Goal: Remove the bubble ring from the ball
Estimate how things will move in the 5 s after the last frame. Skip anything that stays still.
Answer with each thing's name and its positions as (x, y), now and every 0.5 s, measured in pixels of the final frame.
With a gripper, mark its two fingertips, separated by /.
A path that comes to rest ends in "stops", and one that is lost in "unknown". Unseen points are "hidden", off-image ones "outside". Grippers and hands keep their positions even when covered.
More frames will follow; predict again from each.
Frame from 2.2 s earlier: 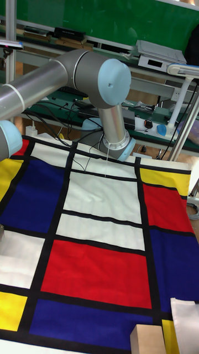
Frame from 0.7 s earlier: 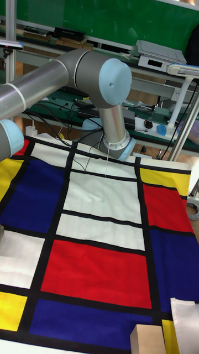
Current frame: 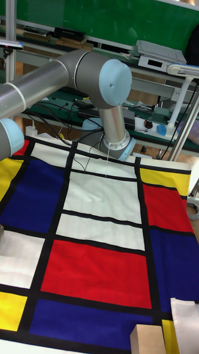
yellow bubble ring: hidden hidden hidden hidden hidden hidden hidden (0, 252) (1, 256) (2, 262) (3, 266)
robot gripper: outside outside outside outside outside outside outside (0, 243)/(0, 245) (0, 248)/(3, 249) (1, 255)/(7, 257) (1, 258)/(9, 260)

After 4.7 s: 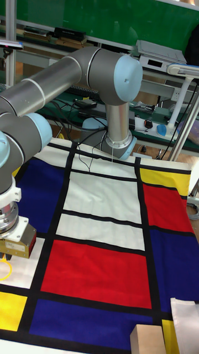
yellow bubble ring: (3, 265) (4, 266) (4, 268) stops
robot gripper: (1, 258)/(8, 260) (1, 257)/(10, 260) (0, 256)/(12, 259) (0, 255)/(13, 258) (0, 245)/(13, 247) (0, 244)/(10, 246) (0, 250)/(6, 252) (3, 253)/(9, 254) (11, 251)/(22, 252) (20, 246)/(29, 247) (28, 240)/(35, 241)

